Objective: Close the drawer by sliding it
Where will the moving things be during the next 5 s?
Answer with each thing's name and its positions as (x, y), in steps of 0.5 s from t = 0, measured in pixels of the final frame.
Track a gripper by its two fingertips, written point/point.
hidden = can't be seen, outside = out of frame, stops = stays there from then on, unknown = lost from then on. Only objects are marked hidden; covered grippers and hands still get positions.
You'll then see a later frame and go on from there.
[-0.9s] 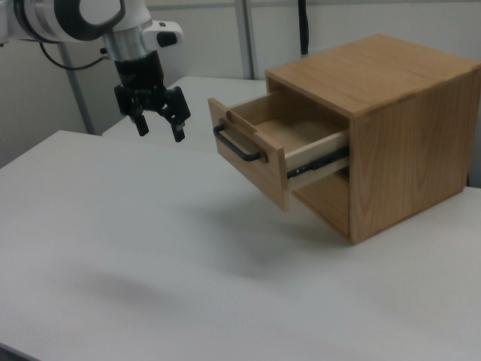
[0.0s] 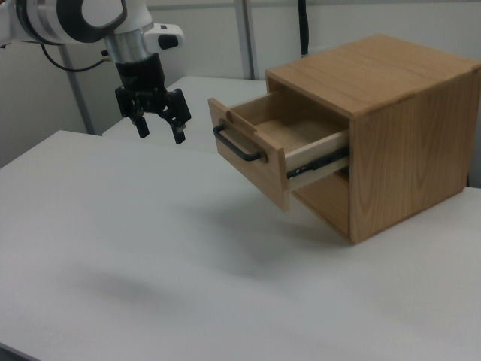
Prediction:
wooden drawer with black handle: (280, 142) (280, 142) (280, 142) (280, 142) (297, 135) (315, 128) (330, 122) (335, 120) stops
gripper: (182, 142)/(149, 137) (193, 143)/(160, 137) (207, 147)/(186, 138) (217, 149)/(216, 149) (230, 149)/(230, 149) (263, 137)/(263, 136) (286, 130)/(286, 130) (294, 130)/(294, 130) (294, 129)/(294, 129) (295, 130)/(295, 129) (291, 130)/(291, 130)

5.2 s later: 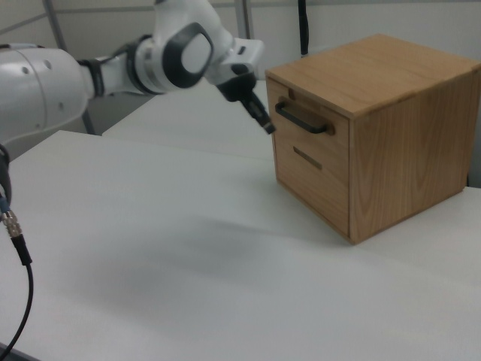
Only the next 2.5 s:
gripper: (273, 131)/(273, 131) (228, 139)/(228, 139) (170, 147)/(169, 147) (171, 151)/(164, 150) (183, 146)/(152, 141) (191, 142)/(159, 136)

